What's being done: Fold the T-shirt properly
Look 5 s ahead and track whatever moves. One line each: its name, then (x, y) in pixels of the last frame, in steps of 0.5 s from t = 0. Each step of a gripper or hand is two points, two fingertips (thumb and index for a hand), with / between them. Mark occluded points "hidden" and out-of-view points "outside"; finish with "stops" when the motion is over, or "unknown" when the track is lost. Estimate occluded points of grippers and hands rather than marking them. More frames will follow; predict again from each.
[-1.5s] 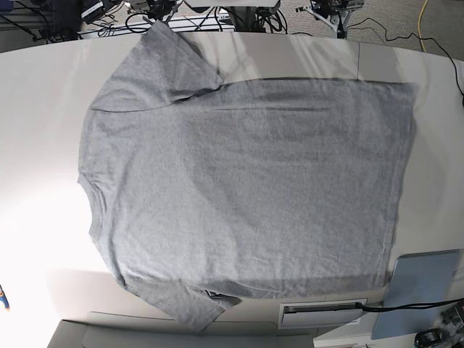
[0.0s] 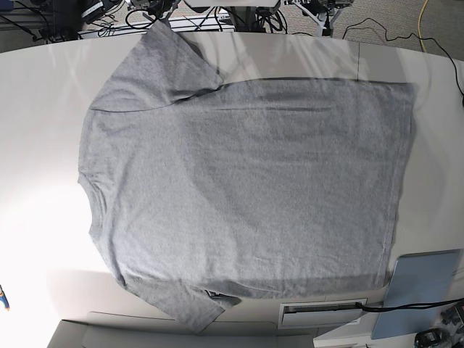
robot's left gripper: (311, 14)/(305, 13) (312, 10)/(306, 10) outside outside (388, 72)/(376, 61) (386, 91)/(375, 75) (403, 114)/(394, 98) (394, 98)/(393, 97) stops
robot's right gripper: (174, 1)/(170, 2) outside outside outside (96, 46)/(92, 50) (95, 56)/(77, 74) (87, 75)/(66, 91) (100, 57)/(87, 79) (99, 58)/(89, 81) (120, 64)/(112, 86) (122, 87)/(120, 94)

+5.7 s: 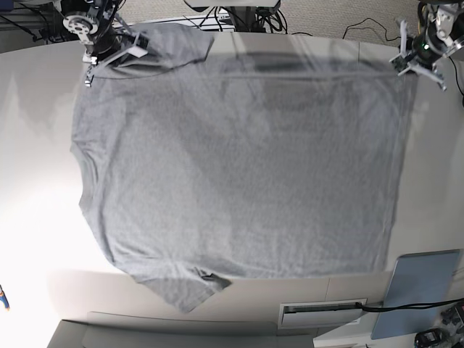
grey T-shirt: (235, 165) (239, 153) (239, 151) (234, 162) (236, 176) (237, 184) stops
human hand: outside outside outside outside outside (1, 26)/(6, 19) outside outside (1, 67)/(5, 59) (1, 67)/(5, 59) outside
robot's left gripper: (401, 73)/(400, 72) (409, 50)/(408, 48) (415, 67)/(414, 66) (410, 98)/(409, 97) (412, 124)/(411, 123) (416, 139)/(414, 138) (414, 150)/(413, 149) (409, 179)/(408, 178) (410, 176)/(408, 176) (410, 177)/(408, 176) (406, 177)/(404, 176)
robot's right gripper: (109, 62)/(109, 63) (109, 40)/(108, 41) (102, 61)/(101, 62) (110, 105)/(109, 107) (104, 139)/(103, 140) (103, 160)/(103, 161) (114, 159)/(113, 160) (111, 161)/(110, 162) (110, 160)/(109, 162) (110, 160)/(109, 162) (111, 164)/(101, 173)

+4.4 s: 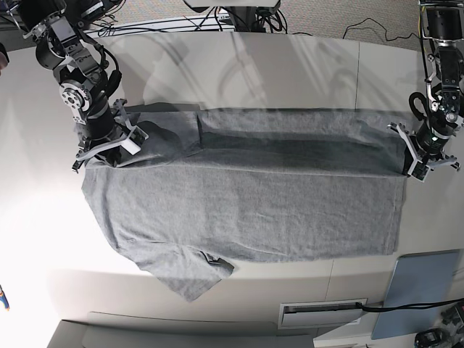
grey T-shirt: (237, 188) (237, 188) (237, 188) (238, 184) (244, 166) (249, 148) (248, 141) (242, 133) (236, 125) stops
robot's left gripper: (410, 177)/(408, 176) (414, 181)/(400, 174) (379, 160)/(378, 160) (371, 130)/(371, 130) (382, 81)/(381, 81) (378, 71)/(377, 71) (377, 71)/(377, 71) (377, 70)/(376, 70) (384, 71)/(383, 71) (411, 112)/(397, 107) (412, 184)/(395, 183)
robot's right gripper: (110, 160)/(109, 162) (116, 160)/(101, 175) (97, 153)/(97, 154) (109, 126)/(108, 126) (103, 82)/(102, 82) (95, 82)/(95, 83) (88, 95)/(87, 96) (80, 68)/(80, 68) (78, 55)/(78, 55) (51, 106)/(48, 107) (69, 140)/(49, 143)

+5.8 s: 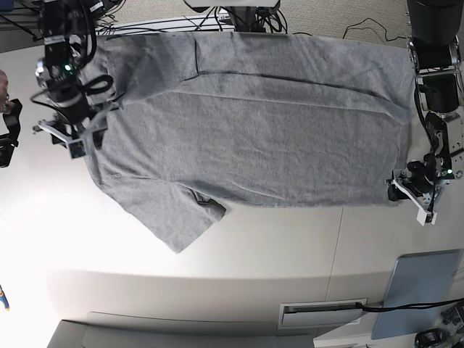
grey T-shirt: (236, 125) (236, 125) (236, 125) (236, 125) (236, 125) (237, 124) (239, 122) (241, 117) (241, 107) (242, 96) (242, 88)
human hand: (2, 109)/(9, 106) (7, 103)/(19, 102) (4, 103)/(14, 102) (3, 103)/(12, 100) (3, 104)/(11, 100) (3, 96)/(11, 92) (2, 84)/(10, 78) (2, 74)/(10, 67) outside outside outside
robot's left gripper: (409, 199)/(393, 199) (409, 194)/(393, 196) (397, 196)/(384, 198) (389, 197)/(387, 197) (389, 197)/(387, 197) (389, 197)/(387, 197) (394, 196)/(392, 196) (408, 181)/(406, 181) (398, 179)/(397, 178) (402, 126)/(401, 126) (413, 112)/(412, 112)
robot's right gripper: (101, 140)/(83, 145) (129, 151)/(111, 157) (128, 152)/(110, 158) (121, 175)/(104, 179) (131, 214)/(117, 217) (139, 207)/(128, 210) (129, 207)/(129, 208) (118, 195)/(117, 196) (109, 173)/(108, 174) (98, 128)/(97, 128) (100, 89)/(99, 90)

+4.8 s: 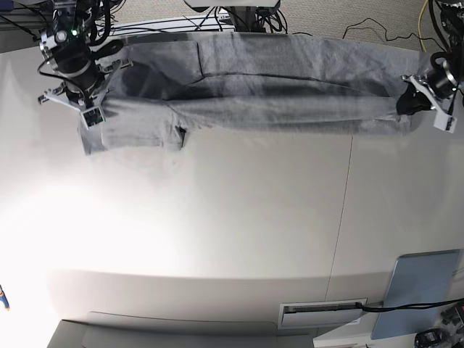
grey T-shirt: (242, 89) (242, 87) (241, 85) (241, 84) (241, 85) (241, 85) (241, 85) (247, 85) (277, 88) (255, 87) (236, 86)
human hand: outside outside outside outside (1, 23)/(9, 20) (6, 13)/(26, 12) outside outside outside outside outside
robot's left gripper: (403, 114)/(402, 113) (412, 107)/(410, 107) (413, 104)/(411, 104) (413, 104)/(411, 104) (413, 104)/(411, 104) (430, 104)/(410, 101) (419, 103)/(404, 103) (418, 101)/(416, 101) (422, 116)/(419, 116) (328, 98)/(325, 97) (292, 96)/(289, 95)
robot's right gripper: (98, 101)/(97, 102) (99, 76)/(98, 76) (97, 68)/(96, 68) (98, 67)/(97, 68) (109, 65)/(94, 71) (111, 72)/(96, 78) (111, 75)/(97, 81) (110, 86)/(95, 92) (111, 88)/(96, 95) stops

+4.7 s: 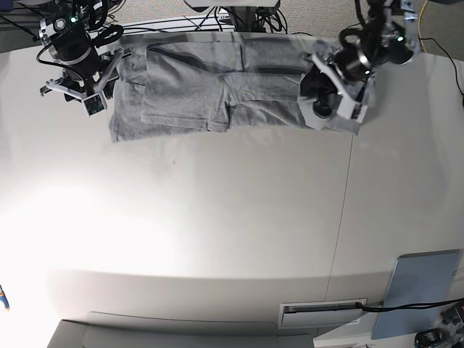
grey T-shirt: (240, 86) (233, 86) (233, 86) (233, 86) (233, 86) (232, 86) (233, 86) (234, 86) (233, 89) (232, 93) (231, 97)
robot's left gripper: (309, 96)/(305, 95) (283, 99)/(280, 98) (280, 101)/(258, 85) (320, 106)/(296, 93) (318, 106)/(294, 92) (318, 106)/(294, 92) (318, 106)/(294, 92) (318, 106)/(294, 92) (319, 105)/(296, 91) (319, 98)/(298, 89) (286, 106)/(266, 95)
robot's right gripper: (111, 90)/(96, 96) (111, 90)/(96, 96) (111, 90)/(96, 96) (99, 93)/(84, 98) (126, 66)/(106, 71) (134, 79)/(117, 80) (150, 81)/(134, 81) (164, 84)/(149, 85) (151, 91)/(149, 92) (121, 115)/(119, 115) (248, 100)/(245, 102)

